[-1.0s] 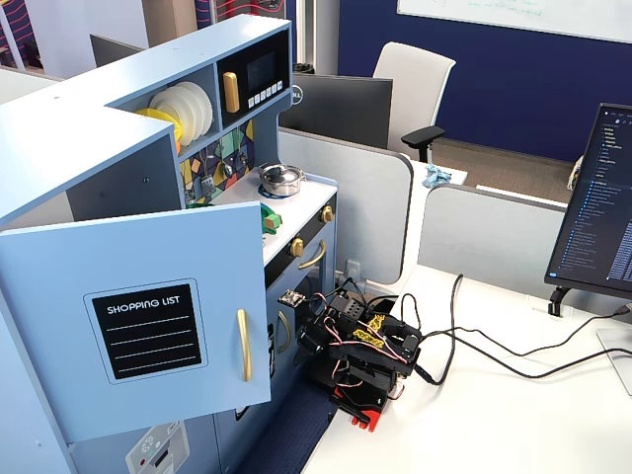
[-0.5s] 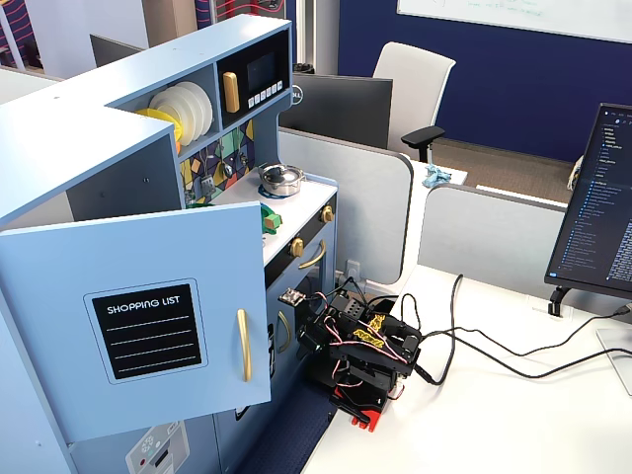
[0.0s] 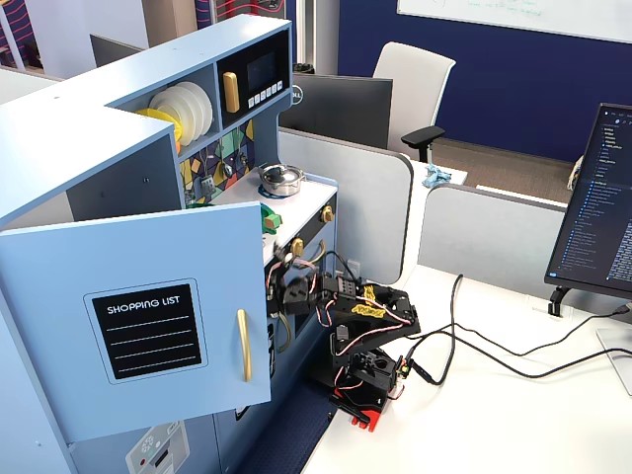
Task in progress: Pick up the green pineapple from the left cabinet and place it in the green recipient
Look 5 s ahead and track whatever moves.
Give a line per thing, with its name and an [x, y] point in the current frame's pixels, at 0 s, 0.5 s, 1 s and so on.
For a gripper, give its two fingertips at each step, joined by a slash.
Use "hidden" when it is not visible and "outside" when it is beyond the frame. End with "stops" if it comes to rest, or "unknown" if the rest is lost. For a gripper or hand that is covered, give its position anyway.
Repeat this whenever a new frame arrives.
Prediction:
green toy pineapple: hidden hidden hidden hidden hidden hidden hidden hidden hidden [239, 208] [219, 209]
black robot gripper: [240, 309]/[243, 303] [223, 308]/[227, 298] [215, 333]/[219, 312] [199, 336]/[202, 314] [184, 334]/[188, 314] [175, 330]/[178, 316] [191, 310]/[194, 299] [213, 286]/[216, 276] [235, 263]/[239, 253] [234, 216]/[241, 208] [214, 216]/[222, 208]

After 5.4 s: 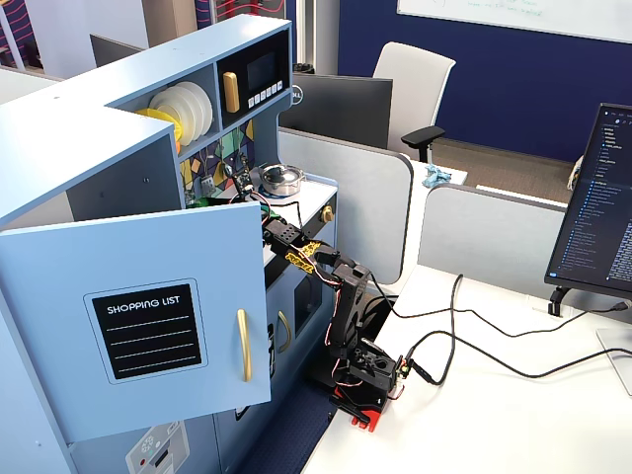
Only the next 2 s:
black robot gripper: [197, 216]/[206, 207] [226, 244]/[235, 233] [241, 281]/[247, 271] [262, 322]/[267, 315] [287, 354]/[292, 348]

